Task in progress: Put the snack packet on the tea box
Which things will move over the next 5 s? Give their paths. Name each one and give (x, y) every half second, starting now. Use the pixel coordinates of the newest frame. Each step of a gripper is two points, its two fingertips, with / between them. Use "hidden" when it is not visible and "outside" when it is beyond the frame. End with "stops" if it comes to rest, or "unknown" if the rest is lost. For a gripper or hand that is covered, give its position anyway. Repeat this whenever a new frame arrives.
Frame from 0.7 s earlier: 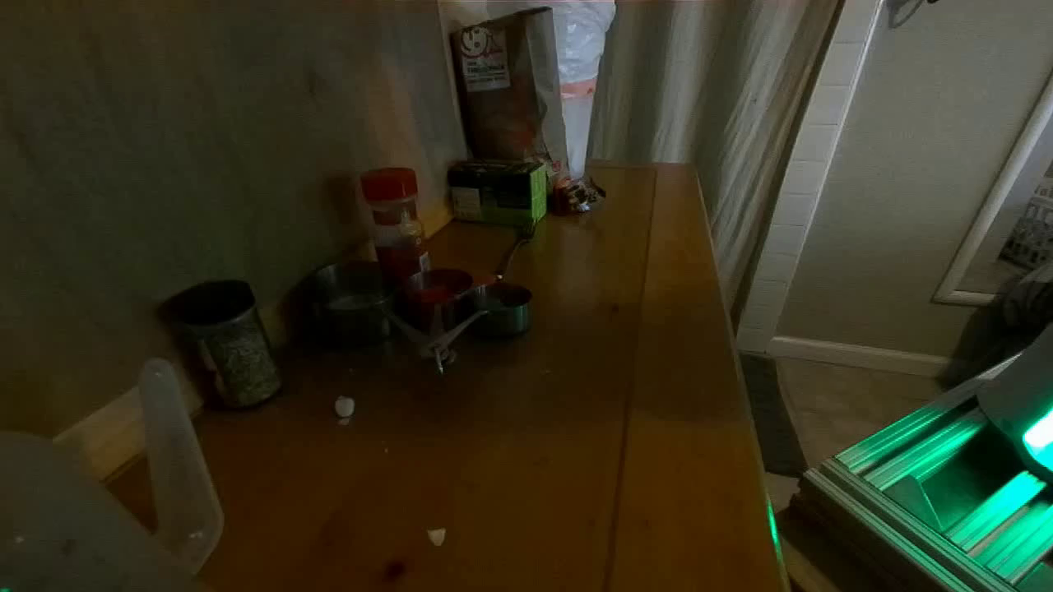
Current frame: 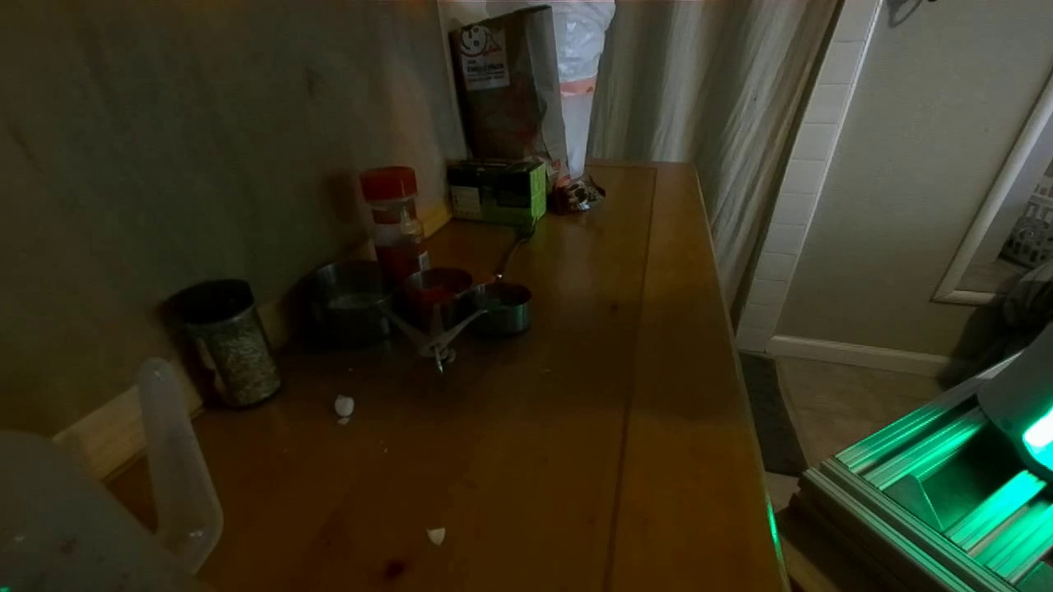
small brown snack packet: (576, 196) (576, 196) (576, 196) (576, 196) (576, 196) (576, 196) (576, 196) (574, 196) (582, 193) (611, 171) (617, 125)
gripper: outside (743, 88)/(685, 79) (710, 102)/(653, 88) (668, 147)/(619, 126) (654, 160)/(607, 135) (629, 179)/(588, 154) (614, 193)/(587, 176) (600, 196)/(590, 190) (594, 186)/(593, 186) (639, 154)/(638, 154) (642, 110)/(642, 109)

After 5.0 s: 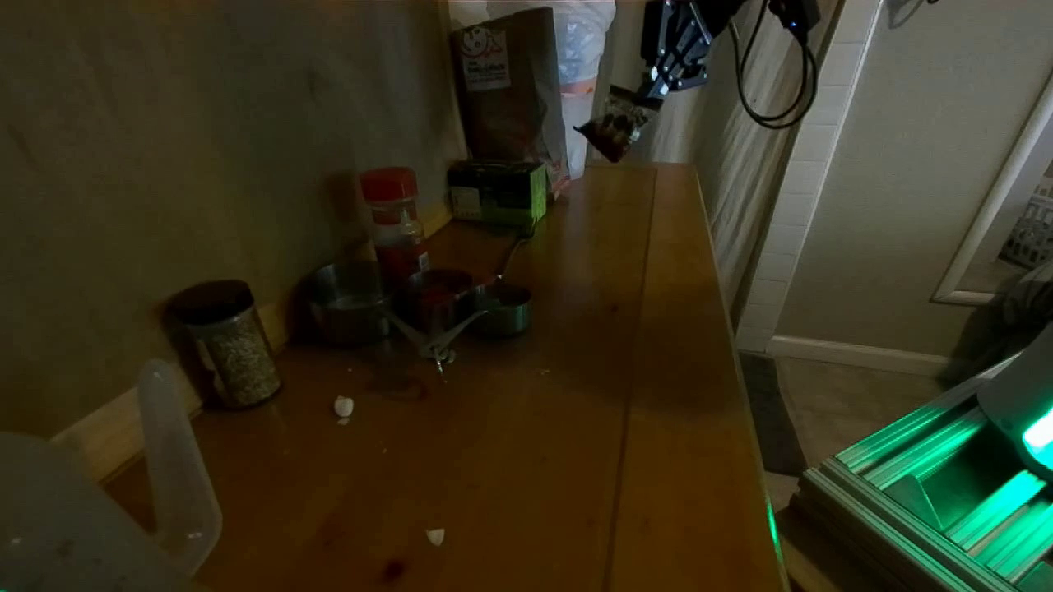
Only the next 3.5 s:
small brown snack packet: (617, 125) (578, 124) (539, 123) (509, 122) (500, 133) (501, 153) stops
gripper: (642, 110)/(642, 109) (560, 89)/(560, 89) (542, 81)/(542, 81) (531, 105)/(531, 105) (518, 112)/(518, 111) (523, 143)/(517, 135) (545, 154)/(517, 122) (609, 160)/(563, 126)

